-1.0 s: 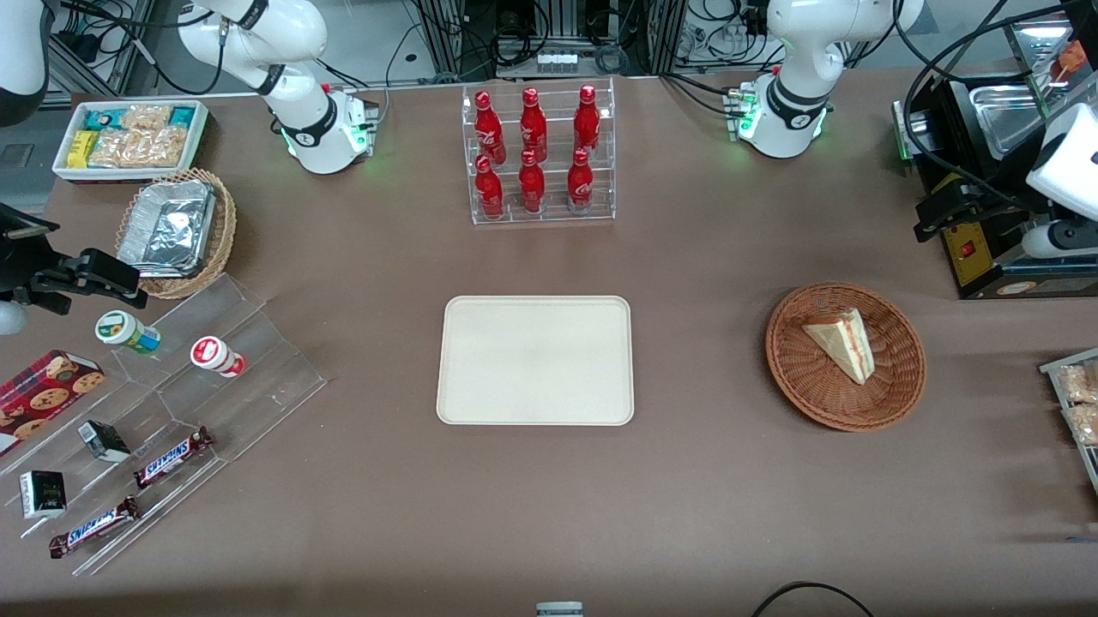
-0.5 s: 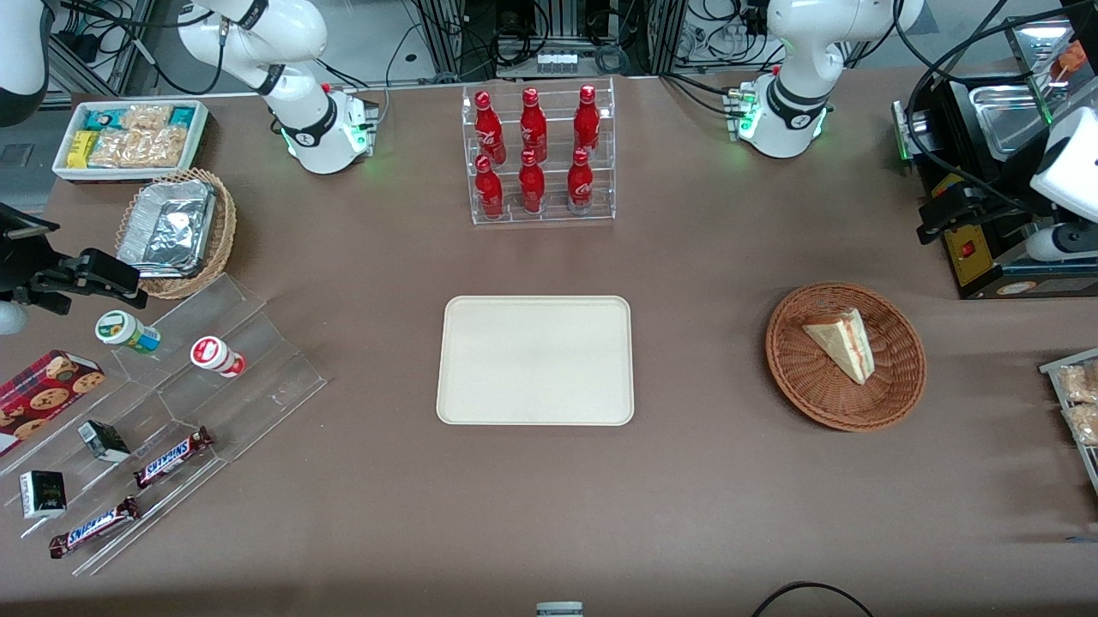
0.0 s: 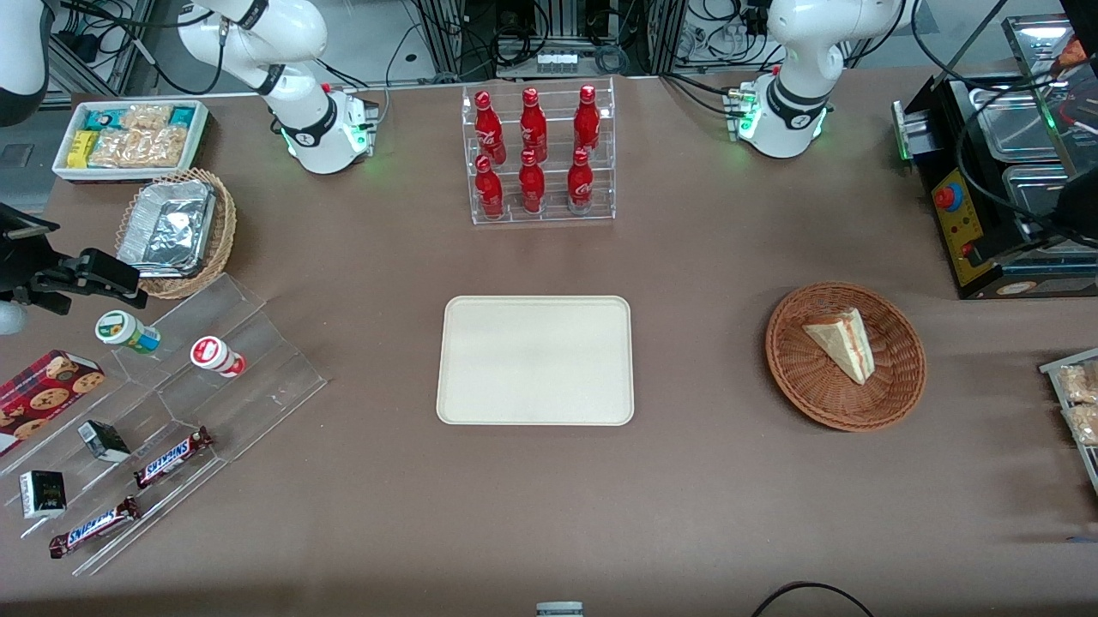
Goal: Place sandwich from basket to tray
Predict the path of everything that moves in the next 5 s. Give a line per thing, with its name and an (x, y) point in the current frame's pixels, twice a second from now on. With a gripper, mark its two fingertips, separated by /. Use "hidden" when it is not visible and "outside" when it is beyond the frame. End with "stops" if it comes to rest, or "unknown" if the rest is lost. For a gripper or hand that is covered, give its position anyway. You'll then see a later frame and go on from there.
triangular sandwich: (842, 343) (842, 343) (842, 343) (842, 343) (842, 343) (844, 341) (847, 343) (814, 354) (734, 369) (640, 368) (610, 368)
gripper: (973, 261)/(1037, 242) (946, 306)/(996, 276) (900, 347)/(930, 310) (857, 361)/(886, 328) (840, 361)/(872, 331) (829, 357)/(856, 332) (845, 341)/(858, 332) (817, 355)/(828, 350) (739, 362)/(750, 359) (633, 355)/(647, 355) (596, 360)/(609, 361)

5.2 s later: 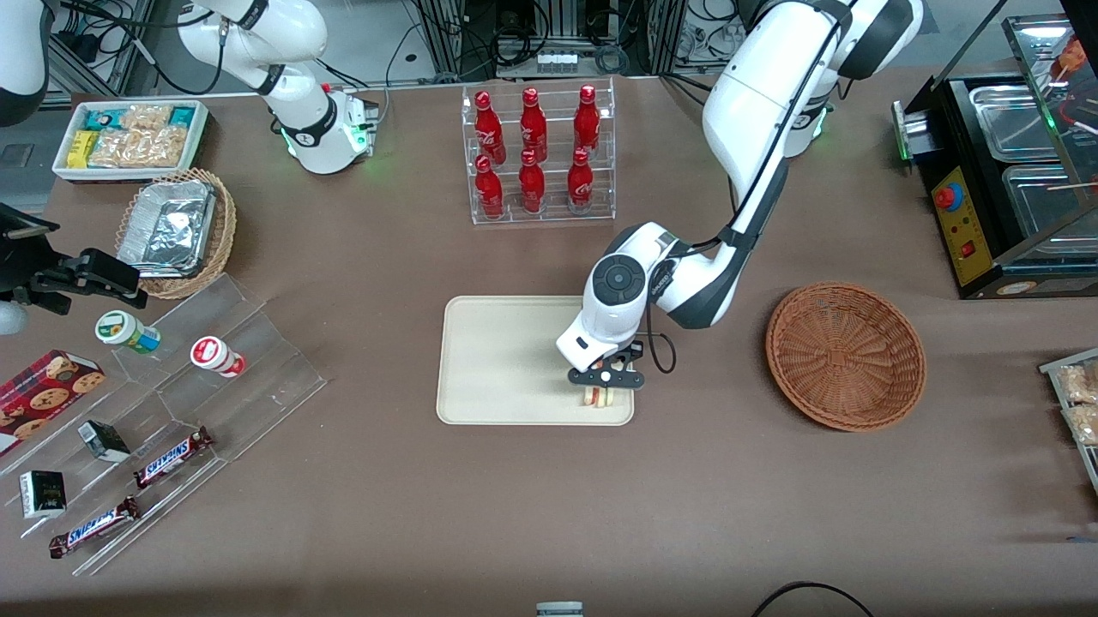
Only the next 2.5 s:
gripper: (595, 363)/(608, 363) (585, 362)/(617, 364) (588, 371)/(638, 368) (709, 365)/(767, 351) (826, 346)/(888, 335) (900, 270)/(967, 258)

